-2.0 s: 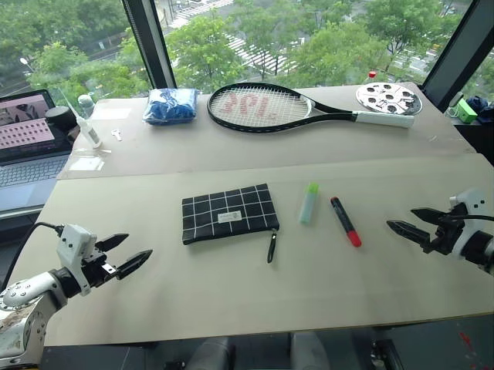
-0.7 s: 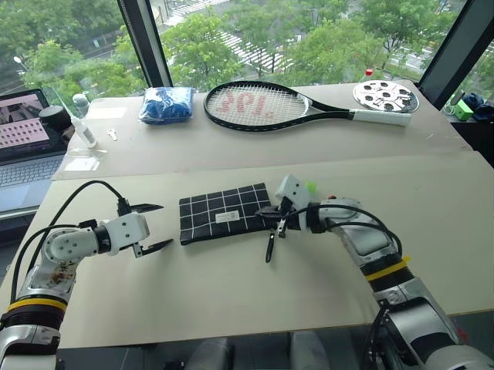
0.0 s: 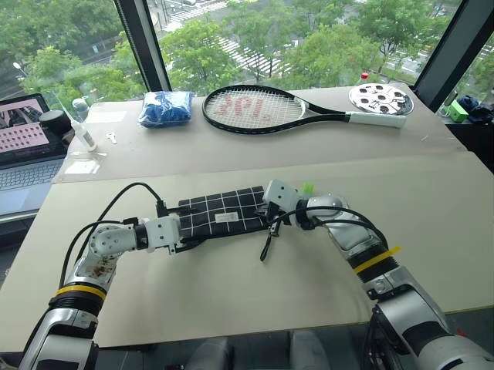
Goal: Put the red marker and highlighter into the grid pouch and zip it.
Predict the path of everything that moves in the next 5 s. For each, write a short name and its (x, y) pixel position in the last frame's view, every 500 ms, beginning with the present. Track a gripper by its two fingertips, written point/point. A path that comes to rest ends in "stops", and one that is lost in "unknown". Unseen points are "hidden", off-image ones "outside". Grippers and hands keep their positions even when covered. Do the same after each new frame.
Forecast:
black grid pouch: (225, 214) (225, 213) (219, 193) (220, 186) (223, 187) (225, 187) (224, 187) (222, 187) (218, 184) stops
green highlighter: (303, 203) (303, 203) (300, 201) hidden hidden hidden hidden (296, 200) (295, 199) (293, 199) hidden
left gripper: (201, 210)/(206, 239) (208, 229)/(208, 232) (203, 210)/(205, 212) (204, 202)/(205, 204) (207, 204)/(208, 207) (210, 206)/(211, 208) stops
right gripper: (255, 210)/(253, 213) (256, 210)/(255, 213) (296, 162)/(286, 172) (276, 196)/(265, 208) (278, 190)/(266, 200) (262, 189)/(260, 191) (252, 189)/(250, 192) (242, 190)/(240, 192) (235, 184)/(234, 186) (232, 175)/(230, 177) (223, 186)/(222, 188)

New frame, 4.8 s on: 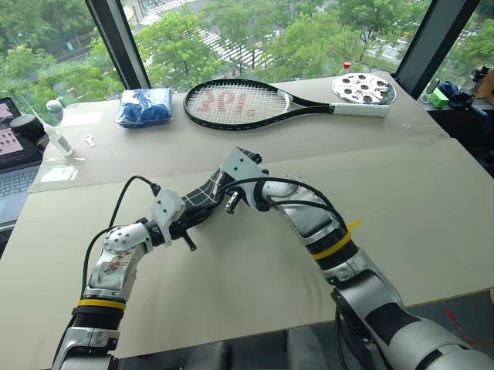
black grid pouch: (220, 183) (223, 182) (224, 187) (224, 185) (226, 188) (228, 191) (227, 187) (231, 190) (234, 195) stops
green highlighter: hidden (293, 199) (293, 199) (293, 199) (293, 199) (294, 199) (297, 199) (298, 200) (300, 201) stops
left gripper: (212, 207)/(214, 210) (212, 206)/(213, 208) (211, 205)/(213, 207) (212, 205)/(213, 207) (212, 206)/(214, 208) (212, 205)/(213, 208) (210, 202)/(212, 205) (212, 205)/(213, 208) (214, 210)/(216, 213) (215, 215)/(216, 218) (214, 217)/(216, 220)
right gripper: (219, 187)/(218, 190) (229, 184)/(228, 186) (221, 197)/(219, 199) (225, 190)/(223, 193) (222, 197)/(220, 199) (233, 197)/(229, 203) (274, 173)/(264, 185) (330, 181)/(315, 194) (354, 195)/(338, 205) (348, 205)/(332, 215) (339, 214)/(330, 220)

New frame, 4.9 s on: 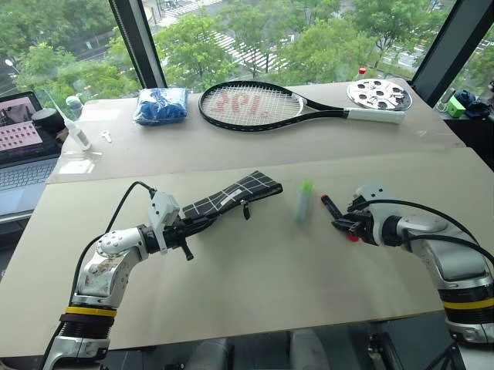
red and black marker: (340, 218) (328, 204) (317, 191) hidden hidden hidden hidden hidden hidden hidden hidden
right gripper: (341, 217)/(331, 223) (330, 202)/(323, 210) (319, 188)/(316, 198) (298, 190)/(297, 199) (278, 192)/(278, 199) (259, 194)/(259, 200) (236, 202)/(237, 209) (270, 166)/(265, 190) (302, 160)/(287, 186) (304, 190)/(286, 206) (295, 190)/(286, 207)

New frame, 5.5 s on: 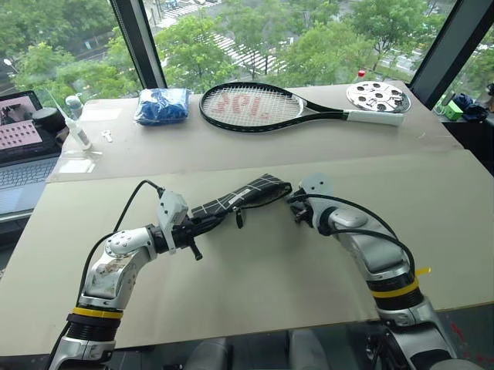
black grid pouch: (240, 200) (241, 198) (242, 198) (243, 198) (241, 199) (242, 200) (239, 199) (238, 195) (243, 197) (247, 199) (250, 199)
green highlighter: (303, 201) (336, 168) (315, 186) (298, 202) (297, 201) (290, 198) (279, 203) hidden hidden hidden hidden
right gripper: (289, 197)/(286, 201) (332, 172)/(328, 178) (322, 183)/(319, 195) (313, 193)/(312, 209) (312, 193)/(310, 209) (306, 190)/(304, 205) (277, 196)/(277, 209) (257, 187)/(255, 206) (287, 193)/(282, 220) (288, 220)/(280, 239) (246, 208)/(236, 225)

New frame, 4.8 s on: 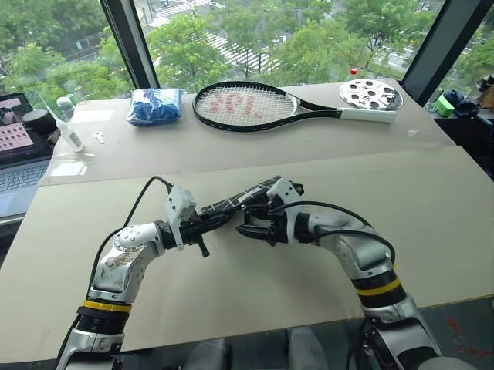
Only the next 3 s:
black grid pouch: (251, 199) (250, 199) (250, 198) (249, 198) (264, 211) stops
left gripper: (231, 214)/(232, 217) (231, 215)/(233, 218) (231, 215)/(233, 218) (232, 215)/(233, 218) (242, 225)/(243, 228) (247, 217)/(255, 240) (165, 207)/(181, 217)
right gripper: (243, 210)/(235, 228) (262, 204)/(252, 220) (288, 198)/(278, 211) (314, 192)/(304, 202) (355, 210)/(347, 224) (370, 207)/(360, 224) (386, 203)/(371, 217)

